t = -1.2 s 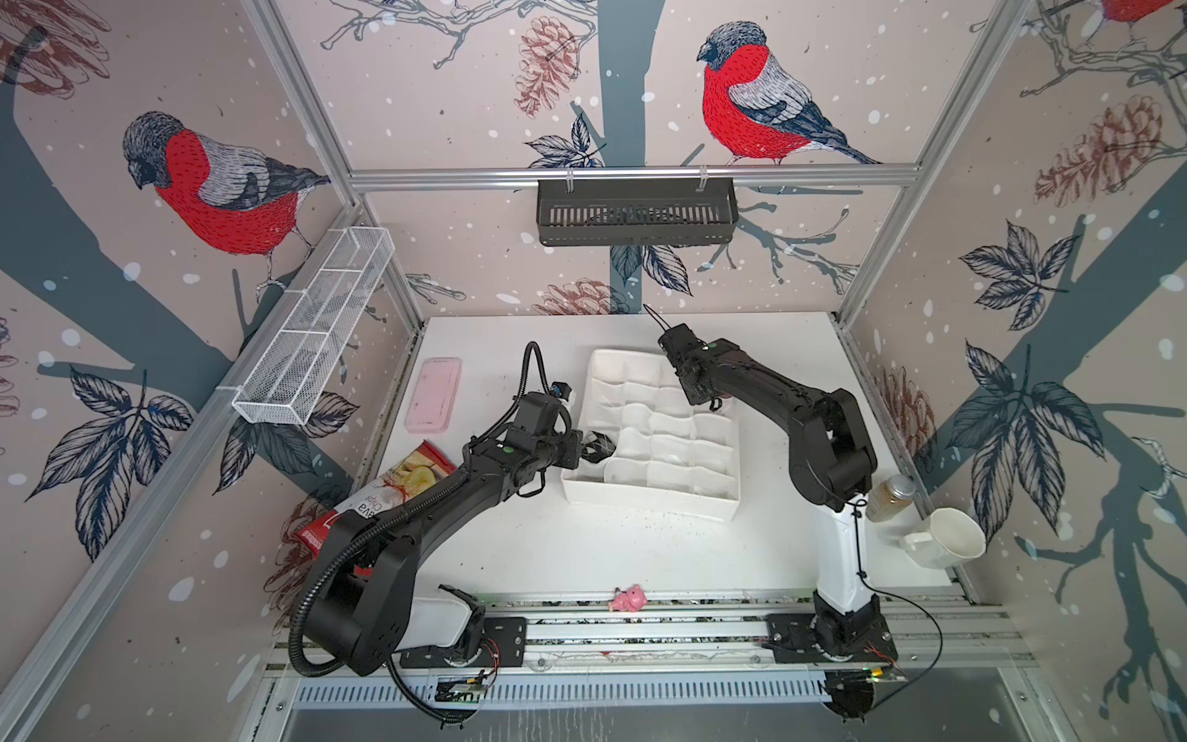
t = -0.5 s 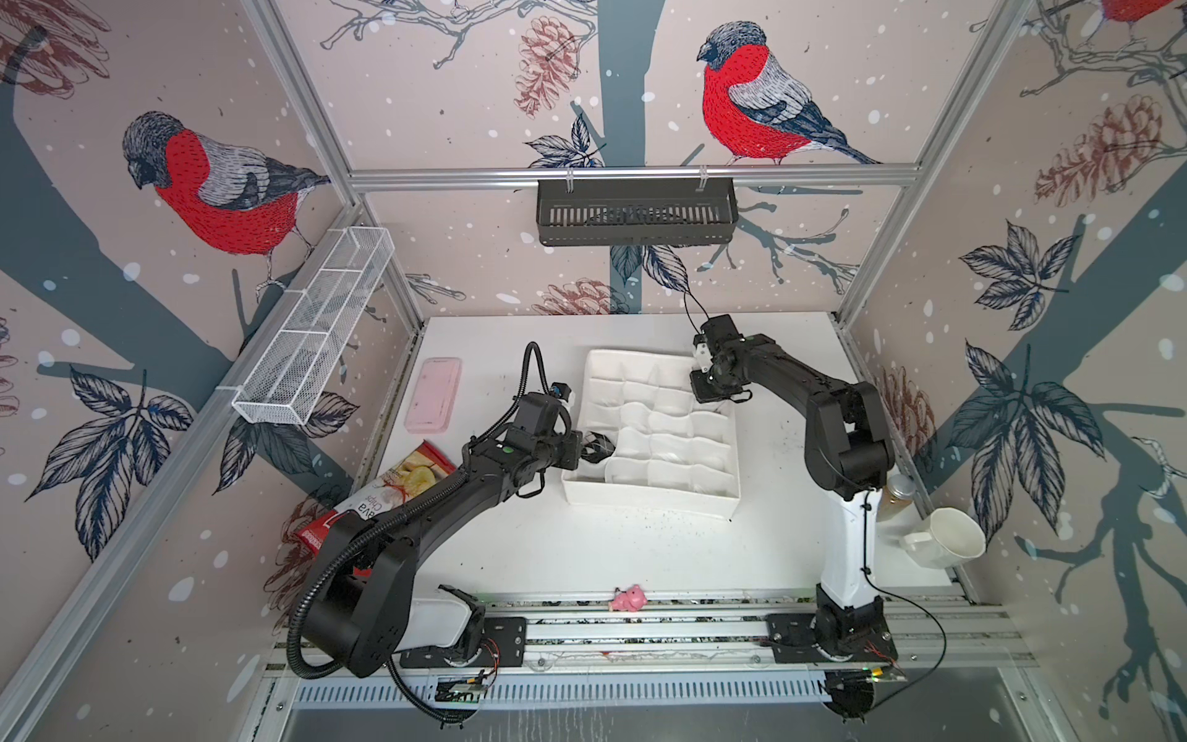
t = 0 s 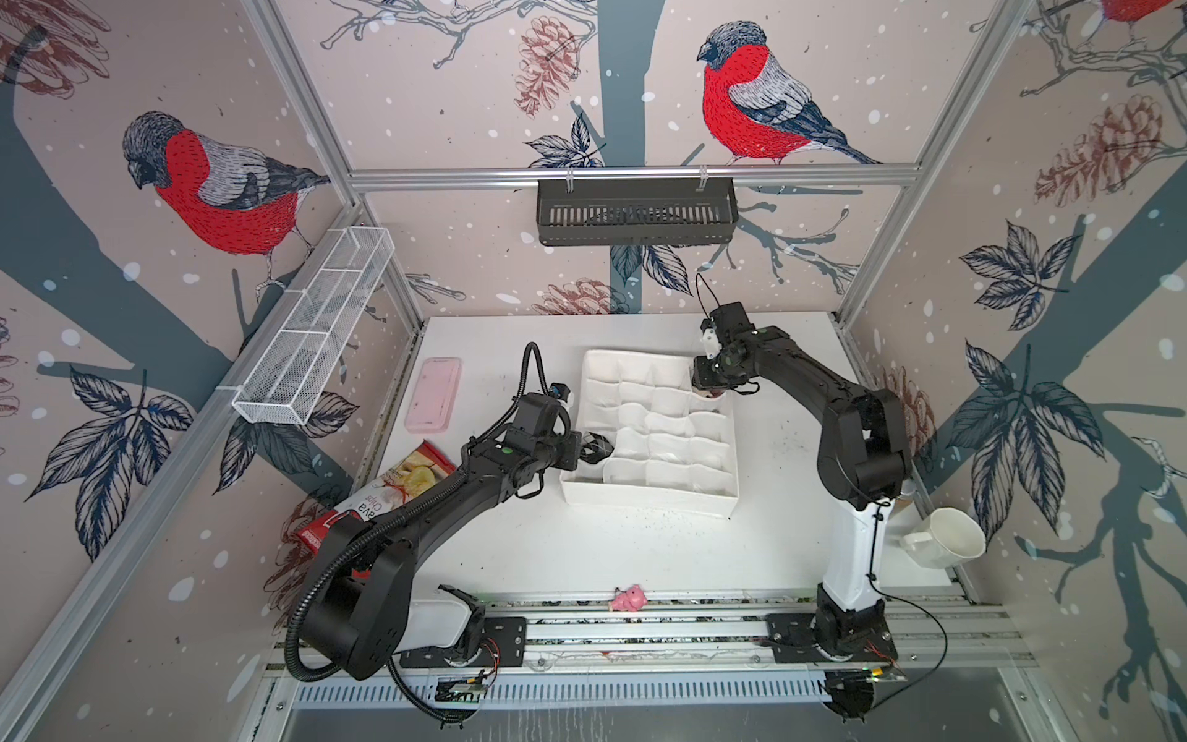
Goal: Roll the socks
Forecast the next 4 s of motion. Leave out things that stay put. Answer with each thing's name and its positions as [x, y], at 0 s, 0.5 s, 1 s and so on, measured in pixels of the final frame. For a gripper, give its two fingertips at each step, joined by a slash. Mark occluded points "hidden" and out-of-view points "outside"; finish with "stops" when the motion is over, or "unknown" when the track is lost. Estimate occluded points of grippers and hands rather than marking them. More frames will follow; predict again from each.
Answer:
robot's left gripper: [574, 442]/[575, 442] [573, 442]/[574, 442] [571, 442]/[571, 442] [549, 418]/[559, 418] [484, 396]/[529, 389] [456, 433]/[499, 425] [455, 428]/[500, 421] [459, 423]/[504, 420] [462, 417]/[506, 414]
robot's right gripper: [694, 380]/[709, 379] [701, 368]/[705, 368] [708, 391]/[708, 391] [714, 354]/[726, 353] [793, 374]/[827, 384] [804, 389]/[837, 402] [802, 416]/[839, 429] [795, 411]/[833, 420] [792, 408]/[838, 419]

